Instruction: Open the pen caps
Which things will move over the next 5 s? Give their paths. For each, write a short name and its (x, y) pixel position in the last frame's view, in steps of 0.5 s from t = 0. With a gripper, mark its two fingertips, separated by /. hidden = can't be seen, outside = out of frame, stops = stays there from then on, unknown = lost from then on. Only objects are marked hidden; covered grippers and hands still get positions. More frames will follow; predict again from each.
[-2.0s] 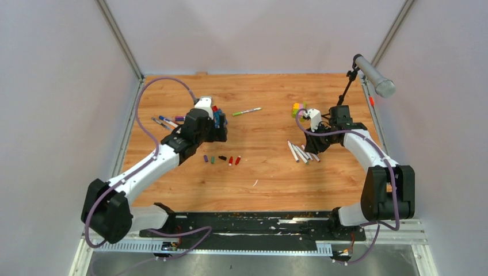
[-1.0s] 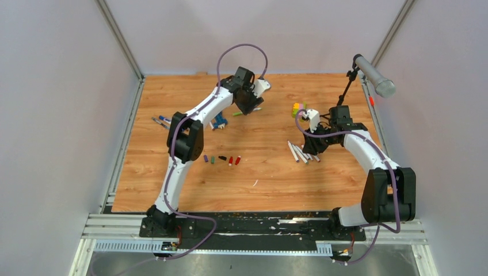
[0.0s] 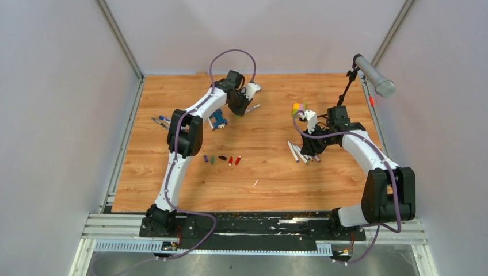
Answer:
white pen with green end: (251, 110) (254, 117) (263, 126) (273, 137) (278, 139) (283, 142) (284, 142) (284, 135) (286, 123) (289, 110) (295, 118)
light green pen cap: (238, 116) (243, 127) (255, 142) (269, 157) (274, 159) (278, 162) (280, 160) (280, 153) (278, 158) (272, 176) (261, 175)
robot's left gripper: (243, 115)/(244, 115) (246, 127)/(246, 127) (264, 155)/(264, 155) (271, 150)/(271, 150) (276, 152)/(276, 152) (281, 156)/(281, 156) (283, 161)/(286, 164) (285, 162)/(285, 162) (281, 162)/(281, 162) (274, 183)/(274, 183) (264, 179)/(264, 179)
robot's right gripper: (301, 152)/(304, 149) (296, 153)/(298, 149) (288, 170)/(288, 155) (283, 160)/(285, 149) (278, 148)/(282, 143) (277, 146)/(277, 146) (277, 146)/(277, 145) (277, 145)/(278, 144) (278, 122)/(278, 121) (283, 110)/(284, 109) (289, 121)/(290, 120)

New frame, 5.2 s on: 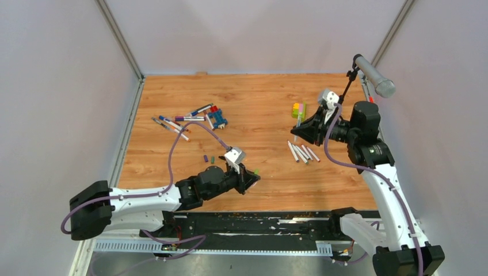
white pen with green end: (298, 124) hidden hidden hidden (319, 153) stops
light green pen cap: (256, 173) hidden hidden hidden hidden hidden (245, 164) stops
robot's left gripper: (259, 176)/(259, 176) (251, 165)/(251, 165) (247, 170)/(247, 170) (243, 165)/(247, 167) (243, 163)/(253, 166) (229, 165)/(246, 169) (227, 164)/(244, 168) (218, 157)/(238, 160) (204, 141)/(222, 139) (183, 133)/(201, 125) (180, 135)/(193, 130)
robot's right gripper: (291, 130)/(292, 128) (303, 142)/(304, 141) (309, 146)/(310, 144) (310, 147)/(312, 146) (315, 151)/(316, 150) (316, 152)/(317, 151) (317, 155)/(319, 153) (317, 155)/(320, 153) (307, 145)/(311, 142) (300, 155)/(303, 150) (301, 155)/(304, 150)

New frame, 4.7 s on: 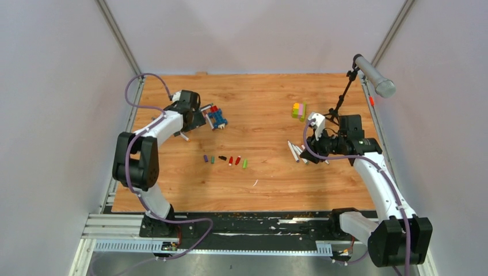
white highlighter with orange tip: (181, 134) (181, 134) (181, 134) (196, 133) (211, 132) (237, 139) (257, 145) (274, 150) (277, 152) (280, 156) (280, 162)
orange pen cap: hidden hidden hidden hidden hidden (237, 122) (258, 128) (275, 133) (277, 137) (279, 141) (279, 147)
robot's left gripper: (181, 132)/(198, 125) (181, 137)/(189, 134) (183, 136)/(186, 135) (183, 136)/(183, 136) (196, 137)/(196, 137) (237, 143)/(237, 143) (261, 152)/(261, 152) (275, 155)/(275, 155) (280, 156)/(280, 156) (272, 150)/(281, 163) (271, 141)/(279, 155)
robot's right gripper: (300, 155)/(304, 150) (301, 156)/(304, 151) (301, 156)/(304, 151) (301, 156)/(304, 151) (297, 157)/(300, 151) (286, 152)/(288, 140) (281, 155)/(281, 144) (277, 154)/(276, 144) (275, 149)/(275, 146) (275, 153)/(275, 152) (275, 162)/(275, 160)

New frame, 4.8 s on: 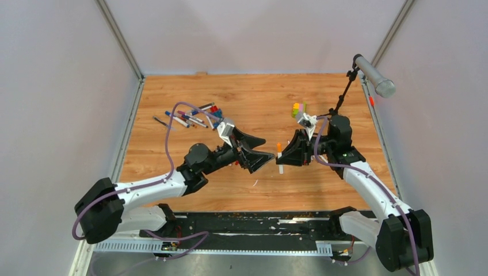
white highlighter with orange tip: (280, 161) (279, 164) (275, 159) (272, 171) (282, 165) hidden (332, 151) (331, 154) stops
robot's left gripper: (266, 141)/(274, 155) (280, 145)/(284, 153) (283, 143)/(283, 143) (243, 62)/(243, 62) (234, 115)/(234, 115) (242, 143)/(242, 143) (253, 161)/(253, 161) (252, 161)/(252, 161) (253, 165)/(253, 165) (260, 165)/(261, 165) (254, 167)/(256, 167)
robot's right gripper: (276, 161)/(275, 159) (274, 164)/(274, 162) (273, 163)/(272, 161) (266, 173)/(265, 172) (275, 164)/(275, 162) (299, 149)/(300, 148) (324, 146)/(326, 145) (328, 150)/(330, 149) (324, 153)/(328, 150) (319, 150)/(323, 147) (317, 150)/(321, 147)

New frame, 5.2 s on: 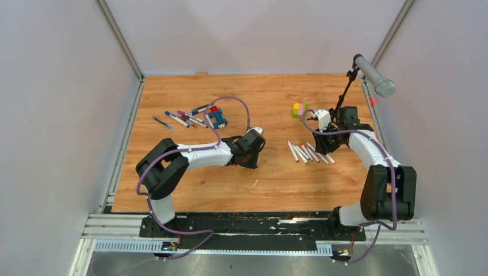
thin blue pen with clear cap: (163, 124) (163, 124) (163, 124) (163, 124) (163, 124) (163, 124) (163, 124) (164, 125) (164, 127) (164, 128) (177, 135)
robot's left gripper: (252, 165)/(256, 166) (251, 162)/(256, 163) (214, 135)/(235, 138) (178, 129)/(198, 121) (169, 129)/(184, 121) (165, 129)/(172, 124) (169, 130)/(172, 128) (168, 132)/(170, 131) (162, 132)/(168, 129) (163, 127)/(163, 127) (173, 136)/(173, 136)

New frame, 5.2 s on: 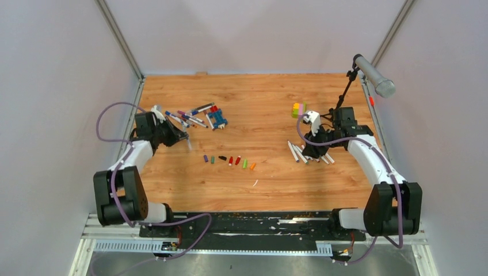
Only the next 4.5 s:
thin blue pen with clear cap: (188, 139) (234, 143) (267, 148) (284, 154) (287, 156) (287, 156) (288, 152) (288, 150) (287, 146) (286, 143)
robot's left gripper: (187, 135)/(187, 135) (238, 139)/(238, 139) (271, 153)/(271, 153) (285, 156)/(285, 156) (289, 158)/(289, 158) (290, 163)/(295, 169) (287, 168)/(290, 171) (286, 165)/(290, 167) (287, 163)/(290, 165) (286, 151)/(286, 151)
robot's right gripper: (302, 153)/(305, 149) (290, 157)/(292, 146) (289, 157)/(288, 146) (285, 151)/(286, 144) (285, 147)/(285, 147) (284, 148)/(284, 148) (286, 142)/(286, 142) (286, 140)/(286, 140) (285, 141)/(285, 141) (283, 119)/(284, 119)

